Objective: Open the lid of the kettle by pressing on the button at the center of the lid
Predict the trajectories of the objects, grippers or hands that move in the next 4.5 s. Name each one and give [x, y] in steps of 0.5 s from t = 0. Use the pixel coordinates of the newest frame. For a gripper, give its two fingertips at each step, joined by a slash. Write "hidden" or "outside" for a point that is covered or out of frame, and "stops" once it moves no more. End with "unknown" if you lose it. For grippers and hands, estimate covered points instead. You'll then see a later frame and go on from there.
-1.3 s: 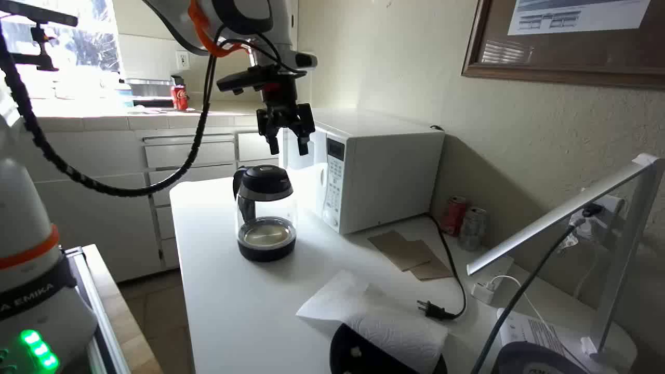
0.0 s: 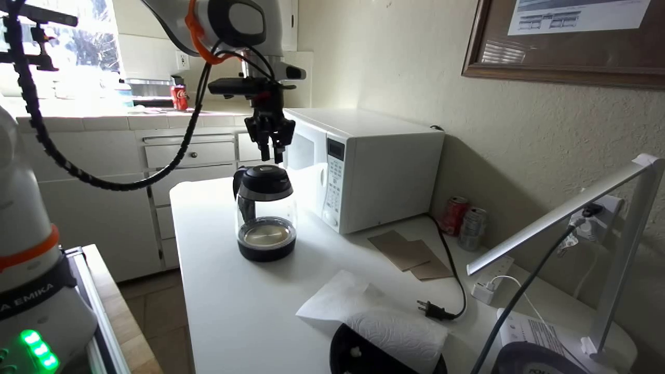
black kettle lid: [265, 172] [265, 172] [265, 172] [265, 172] [265, 172] [264, 172] [264, 172] [263, 167] [262, 163] [261, 159]
gripper: [280, 163]/[267, 161] [276, 167]/[276, 167] [272, 166]/[272, 166] [270, 168]/[269, 168] [265, 170]/[265, 170] [265, 171]/[265, 170] [265, 171]/[265, 170] [261, 156]/[261, 156] [264, 137]/[249, 133] [267, 123]/[239, 117]

